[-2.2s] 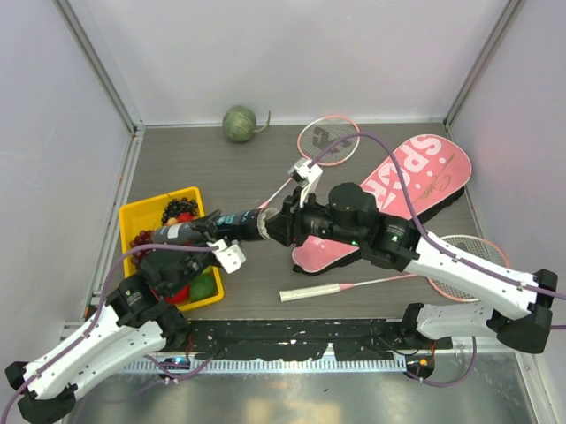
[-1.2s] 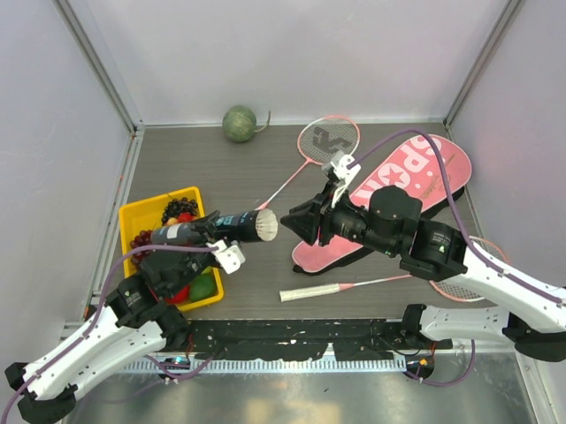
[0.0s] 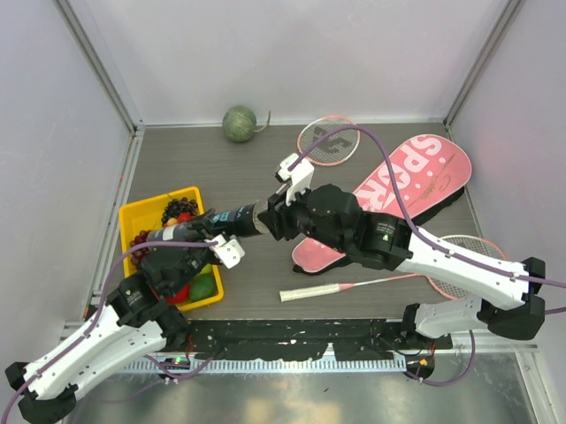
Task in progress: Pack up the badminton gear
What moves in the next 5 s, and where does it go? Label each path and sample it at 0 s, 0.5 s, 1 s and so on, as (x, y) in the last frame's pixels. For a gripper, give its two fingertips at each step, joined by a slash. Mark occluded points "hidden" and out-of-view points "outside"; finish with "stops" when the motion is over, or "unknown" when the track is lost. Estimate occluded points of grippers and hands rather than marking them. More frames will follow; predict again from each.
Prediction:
black shuttlecock tube: (210, 226) (215, 230) (217, 232) (217, 232) (216, 232) (215, 231) (214, 233) (215, 237) stops
white feather shuttlecock: (260, 218) (265, 226) (264, 231) (263, 231) (262, 230) (263, 228) (258, 230) (249, 240) (250, 249) stops
robot's left gripper: (219, 212)/(233, 233) (224, 215)/(238, 236) (226, 216)/(239, 238) (226, 217)/(239, 239) (225, 216)/(238, 238) (224, 214)/(238, 236) (219, 216)/(234, 237) (219, 221)/(234, 243) stops
robot's right gripper: (260, 215)/(271, 206) (277, 209)/(293, 194) (266, 223)/(277, 211) (260, 223)/(263, 219) (255, 223)/(260, 218) (273, 216)/(283, 207) (308, 183)/(318, 179) (302, 218)/(309, 215) (299, 220)/(306, 217) (300, 222)/(306, 220) (301, 220)/(302, 220)

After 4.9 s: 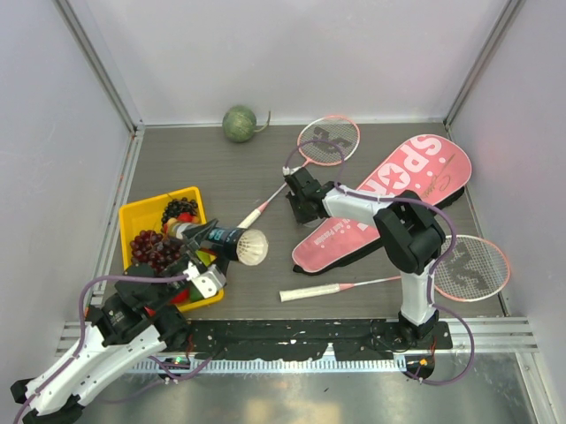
black shuttlecock tube: (218, 239) (216, 236) (212, 224) (226, 218) (230, 219) (226, 222) (225, 224) (224, 226) stops
white feather shuttlecock: (252, 246) (256, 236) (258, 212) (267, 207) (268, 207) (266, 209) hidden hidden hidden hidden hidden
clear round tube lid: (310, 217) (307, 220) (299, 209) (307, 193) (291, 198) (274, 205) (270, 211) (267, 215) stops
robot's left gripper: (222, 223)/(236, 245) (221, 219)/(236, 240) (217, 209)/(233, 230) (220, 209)/(235, 229) (223, 212)/(237, 233) (223, 215)/(237, 236) stops
robot's right gripper: (301, 221)/(302, 220) (296, 222)/(297, 222) (294, 205)/(295, 205) (311, 192)/(312, 191) (285, 202)/(285, 201) (267, 212)/(268, 212) (265, 219)/(265, 219) (263, 221)/(264, 221) (260, 222)/(260, 221) stops

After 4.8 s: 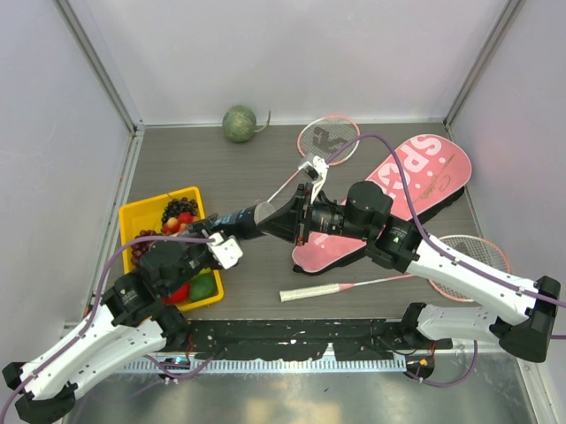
robot's right gripper: (258, 224)/(259, 223) (257, 224)/(257, 223) (258, 222)/(260, 218) (264, 216)/(267, 212) (264, 215)/(267, 211) (263, 215)/(267, 211) (261, 217)/(264, 213) (259, 218)/(263, 215) (251, 218)/(254, 215) (250, 220)/(253, 217) (257, 221)/(261, 217)

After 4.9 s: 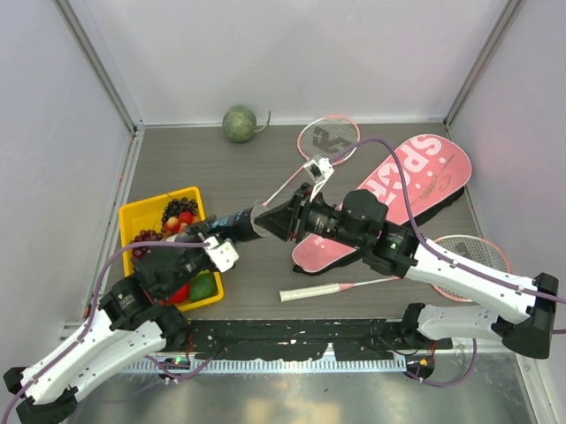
black shuttlecock tube: (220, 230) (221, 229) (213, 227) (211, 205) (231, 167) (242, 171) (249, 174) (249, 175) (251, 176) stops
clear round tube lid: (261, 220) (262, 220) (252, 210) (247, 174) (265, 127) hidden hidden hidden hidden (215, 217) (215, 217)
robot's left gripper: (220, 219)/(234, 240) (221, 219)/(236, 241) (221, 218)/(235, 239) (206, 194)/(227, 216) (230, 146)/(250, 164) (254, 130)/(270, 144) (261, 143)/(275, 156) (258, 149)/(272, 161) (257, 151)/(272, 163) (253, 154)/(274, 171) (240, 122)/(270, 138)
robot's right gripper: (255, 220)/(259, 216) (260, 222)/(263, 220) (266, 218)/(272, 214) (295, 218)/(314, 197) (305, 243)/(327, 222) (338, 241)/(361, 222) (343, 242)/(366, 221) (344, 241)/(368, 221) (355, 239)/(378, 218) (354, 240)/(377, 219) (332, 233)/(363, 231)

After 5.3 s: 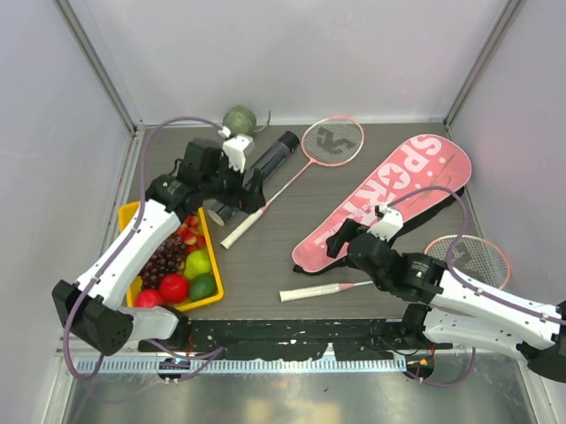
pink racket bag: (389, 201) (389, 201) (389, 201) (389, 201) (389, 201) (389, 200) (388, 199) (387, 197) (386, 199) (385, 201) (376, 202)
robot's left gripper: (239, 190)/(265, 201) (244, 220)/(266, 241) (242, 218)/(262, 238) (257, 219)/(274, 236) (271, 215)/(289, 233) (273, 216)/(290, 234) (306, 222)/(318, 241) (332, 235)/(340, 254) (330, 240)/(331, 244) (327, 239)/(327, 239) (316, 233)/(316, 233)
robot's right gripper: (330, 240)/(359, 249) (358, 239)/(381, 255) (366, 237)/(376, 246) (373, 227)/(374, 228) (379, 230)/(387, 239) (383, 232)/(384, 233) (387, 216)/(388, 217) (380, 216)/(381, 216) (379, 215)/(379, 215) (383, 206)/(392, 221) (389, 259)/(398, 276)

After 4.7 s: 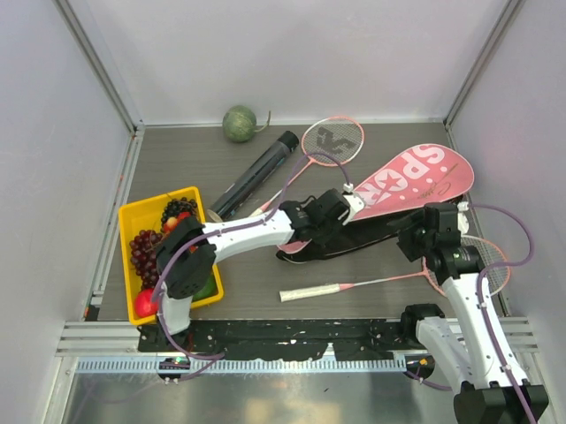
pink racket bag: (385, 202) (371, 202) (367, 202) (367, 202) (364, 202) (361, 201) (360, 201) (360, 201) (358, 199) (360, 203) (361, 204)
pink badminton racket: (407, 276) (407, 276) (406, 275) (403, 264) (393, 257) (382, 254) (373, 247) (367, 242) (364, 234) (374, 256) (375, 260)
robot's left gripper: (325, 233)/(325, 233) (314, 235)/(314, 235) (311, 237)/(311, 237) (310, 236)/(310, 236) (308, 238)/(309, 238) (314, 244)/(314, 244) (317, 249)/(317, 249) (319, 251)/(319, 251) (320, 252)/(320, 252) (316, 257)/(316, 257) (316, 257)/(316, 258)
robot's right gripper: (389, 225)/(399, 242) (389, 268)/(397, 283) (390, 277)/(395, 288) (392, 269)/(392, 270) (386, 261)/(387, 262) (376, 259)/(376, 260) (366, 247)/(367, 247) (362, 251)/(363, 252) (359, 236)/(360, 237) (357, 237)/(361, 240) (382, 237)/(393, 249)

